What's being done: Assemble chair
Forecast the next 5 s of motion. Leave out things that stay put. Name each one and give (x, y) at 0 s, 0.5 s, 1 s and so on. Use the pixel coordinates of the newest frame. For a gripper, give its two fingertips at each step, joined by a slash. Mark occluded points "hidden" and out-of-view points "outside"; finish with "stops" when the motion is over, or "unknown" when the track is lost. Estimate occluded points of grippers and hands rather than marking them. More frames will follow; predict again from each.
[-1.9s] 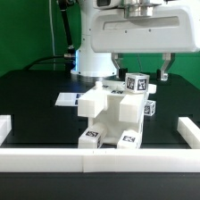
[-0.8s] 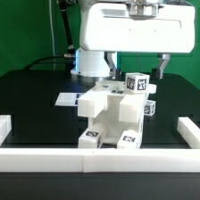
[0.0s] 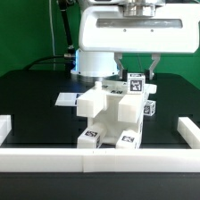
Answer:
gripper: (128, 78)/(144, 79) (130, 79)/(145, 80) (133, 79)/(144, 80) (130, 79)/(150, 80) (123, 79)/(158, 80) (119, 79)/(156, 80) (115, 79)/(149, 80) (124, 80)/(140, 80) (127, 80)/(142, 80) (130, 81)/(142, 81) (122, 79)/(157, 81)

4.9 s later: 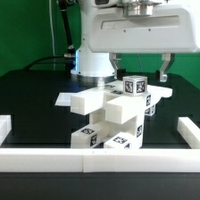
white tagged cube nut: (135, 86) (135, 86) (135, 86) (135, 86) (136, 86) (137, 86) (139, 87) stops
white chair assembly: (118, 112) (118, 112) (118, 112) (119, 112) (120, 112) (122, 112) (124, 112) stops
gripper: (125, 79)/(156, 81) (117, 82)/(155, 84) (117, 82)/(153, 82) (126, 81)/(142, 82) (127, 81)/(143, 82) (131, 82)/(144, 83) (131, 82)/(151, 84) (121, 82)/(159, 84) (122, 83)/(159, 84) (123, 83)/(153, 83) (130, 83)/(147, 84)

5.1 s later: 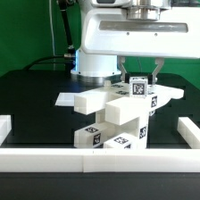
white tagged cube nut: (138, 87) (138, 87) (138, 87) (138, 87) (137, 88) (137, 88) (139, 87) (138, 89) (136, 89) (133, 89) (133, 89)
white chair assembly: (124, 113) (124, 113) (125, 112) (125, 113) (124, 113) (124, 113) (125, 112) (128, 113) (130, 113) stops
gripper: (130, 83)/(147, 84) (131, 82)/(146, 84) (136, 82)/(148, 84) (127, 80)/(160, 84) (122, 82)/(159, 84) (120, 83)/(155, 84) (124, 82)/(147, 83) (127, 83)/(144, 84) (132, 84)/(148, 85) (131, 84)/(145, 85) (117, 82)/(153, 86)

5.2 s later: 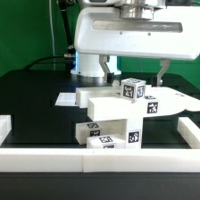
white chair assembly: (130, 113) (130, 113) (130, 113) (131, 114) (133, 115) (135, 115) stops
gripper: (112, 83)/(151, 86) (113, 84)/(149, 86) (117, 83)/(144, 85) (123, 84)/(138, 85) (122, 84)/(139, 85) (122, 83)/(139, 85) (114, 66)/(151, 68) (116, 65)/(153, 66) (122, 62)/(154, 60) (127, 66)/(159, 64) (126, 70)/(156, 69)

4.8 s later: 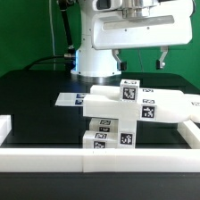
gripper: (126, 70)/(157, 69) (130, 74)/(161, 74) (130, 75)/(160, 74) (133, 80)/(163, 80) (132, 83)/(161, 83) (130, 87)/(159, 88) (123, 94)/(150, 95) (126, 95)/(153, 97) (130, 97)/(157, 99) (130, 100)/(157, 102) (132, 101)/(158, 103)

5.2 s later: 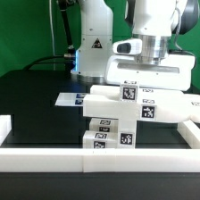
white tagged cube nut: hidden hidden hidden hidden (141, 84) (136, 76) (135, 71) (135, 68) (133, 69) (132, 72) (132, 73)
gripper: (131, 103)/(157, 106) (130, 106)/(156, 109) (138, 107)/(149, 109) (136, 98)/(148, 98) (134, 86)/(146, 87) (127, 74)/(140, 74) (125, 71)/(139, 71) (127, 66)/(142, 66) (123, 69)/(137, 69) (122, 73)/(137, 73) (121, 74)/(136, 74)

